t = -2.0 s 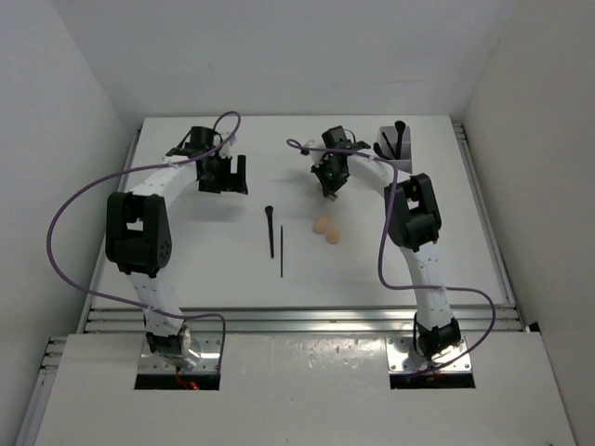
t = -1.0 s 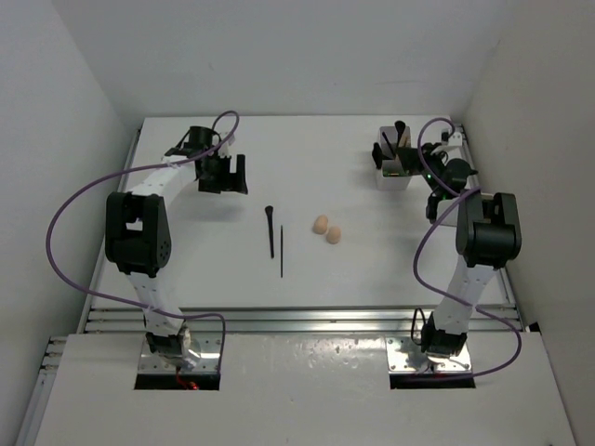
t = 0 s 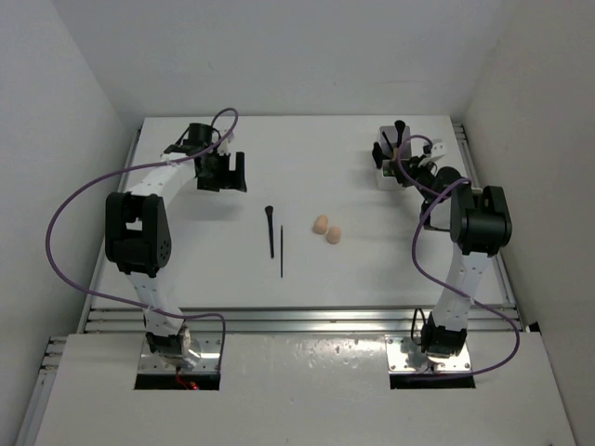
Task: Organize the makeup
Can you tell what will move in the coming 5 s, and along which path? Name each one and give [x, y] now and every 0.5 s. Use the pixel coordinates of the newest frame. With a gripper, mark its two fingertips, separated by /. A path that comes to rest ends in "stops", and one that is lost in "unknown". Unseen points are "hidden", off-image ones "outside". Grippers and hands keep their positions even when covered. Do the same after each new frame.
beige makeup tube: [394, 157] [390, 167] hidden [390, 169] stops
beige makeup sponge: [334, 235] [334, 235] [334, 235] hidden hidden hidden [382, 131] [400, 118] [408, 123] [406, 133] [405, 133]
robot's left gripper: [220, 190]/[246, 190] [220, 190]/[246, 190] [219, 190]/[244, 190] [222, 190]/[246, 194] [239, 210]/[261, 220] [242, 210]/[264, 222] [242, 205]/[263, 218] stops
robot's right gripper: [392, 162]/[396, 161] [389, 168]/[401, 165] [348, 176]/[373, 160] [330, 245]/[346, 229] [331, 240]/[341, 231] [333, 232]/[335, 230] [370, 149]/[371, 149] [416, 113]/[417, 113] [407, 126]/[408, 126] [404, 133]/[405, 133] [401, 135]/[402, 135]

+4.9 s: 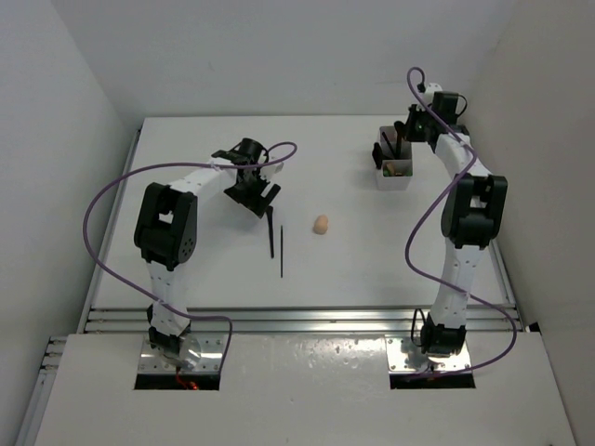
beige makeup sponge: [321, 224] [321, 224] [321, 224] [321, 224] [322, 225] [323, 226] [324, 224] [373, 146] [412, 114] [405, 127] [394, 136]
large black powder brush: [399, 141] [389, 149] stops
robot's left gripper: [242, 203]/[262, 217] [242, 204]/[262, 218] [242, 204]/[262, 218] [237, 200]/[259, 213] [226, 219]/[248, 232] [225, 222]/[247, 235] [225, 223]/[247, 236] [225, 225]/[247, 239] [243, 198]/[262, 215] [242, 204]/[262, 221] [242, 209]/[261, 225]
robot's right gripper: [402, 133]/[403, 133] [393, 138]/[407, 138] [398, 117]/[419, 114] [306, 185]/[328, 177] [311, 224]/[331, 221] [315, 229]/[331, 227] [321, 227]/[322, 226] [354, 156]/[355, 155] [406, 126]/[407, 126] [400, 133]/[402, 133] [390, 129]/[405, 137]

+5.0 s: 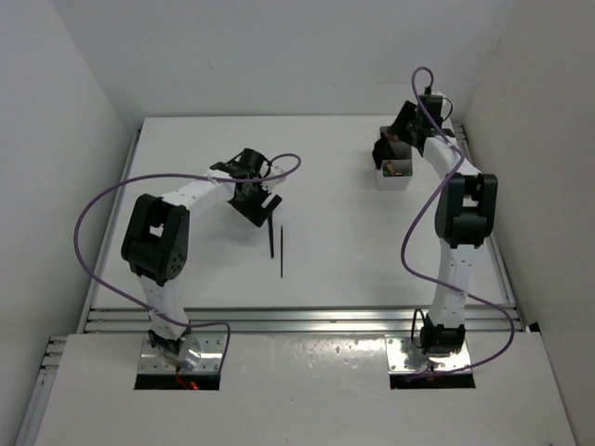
black round-headed makeup brush: [271, 231] [271, 231] [270, 231] [266, 232] [255, 230] [260, 163] [303, 148] [305, 145] [311, 144] [312, 154] [326, 151]
robot's left gripper: [241, 209]/[261, 225] [244, 209]/[263, 225] [249, 210]/[270, 224] [259, 222]/[273, 230] [260, 223]/[260, 223] [266, 158]/[267, 158] [311, 141]/[312, 142] [311, 138]/[312, 138] [316, 136]/[317, 136] [316, 146]/[317, 147] [302, 145]/[321, 153]
robot's right gripper: [391, 130]/[405, 137] [390, 132]/[405, 138] [395, 132]/[413, 137] [399, 171]/[418, 173] [406, 176]/[426, 178] [367, 171]/[383, 166] [307, 143]/[314, 140] [305, 142]/[310, 140] [298, 158]/[305, 155] [305, 156]/[310, 155] [318, 155]/[320, 154]

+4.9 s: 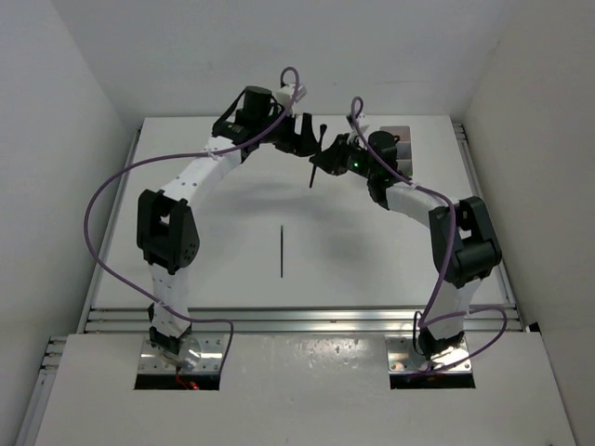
black round-headed makeup brush: [317, 156] [397, 109] [402, 134] [399, 147] [392, 153] [387, 155] stops
thin black makeup brush: [282, 251] [282, 251] [282, 251] [282, 251] [282, 251] [282, 251] [282, 251] [280, 250] [281, 243] [291, 176] [303, 167]
robot's left gripper: [303, 143]/[322, 150] [266, 150]/[288, 160] [260, 159]/[283, 168] [258, 162]/[281, 171] [262, 181]/[285, 194] [270, 206]/[293, 219] [274, 234]/[298, 243] [280, 246]/[286, 247] [284, 241]/[284, 241] [298, 158]/[298, 158] [313, 152]/[313, 152]
robot's right gripper: [312, 157]/[314, 157] [390, 111]/[393, 109] [397, 135]/[400, 135] [394, 143]/[397, 142] [396, 144]/[411, 138] [384, 155]/[409, 148] [381, 198]/[407, 190] [396, 212]/[423, 203] [391, 215]/[418, 203] [337, 215]/[356, 200] [306, 187]/[324, 179]

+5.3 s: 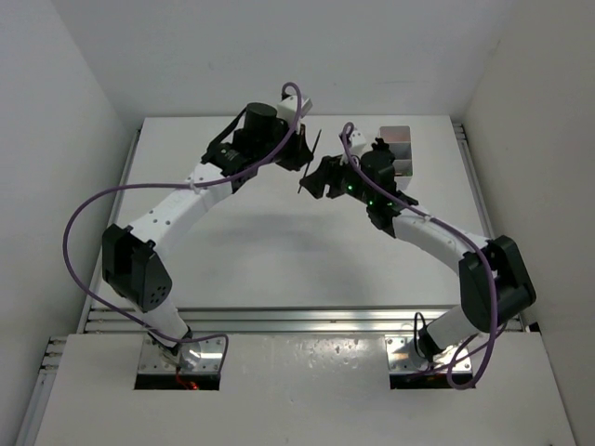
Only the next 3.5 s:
thin black makeup brush: [310, 162] [313, 165] [345, 145] [395, 123] [396, 140] [390, 150] stops
robot's left gripper: [313, 156]/[313, 156] [313, 161]/[313, 161] [286, 151]/[312, 163] [242, 146]/[270, 153] [236, 160]/[264, 164] [234, 156]/[262, 160] [214, 153]/[244, 157] [171, 211]/[203, 215]
robot's right gripper: [301, 180]/[316, 175] [304, 169]/[304, 169] [333, 151]/[333, 151] [405, 115]/[406, 114] [392, 136]/[392, 136] [389, 148]/[397, 144] [409, 141]/[441, 135] [425, 213]/[460, 219]

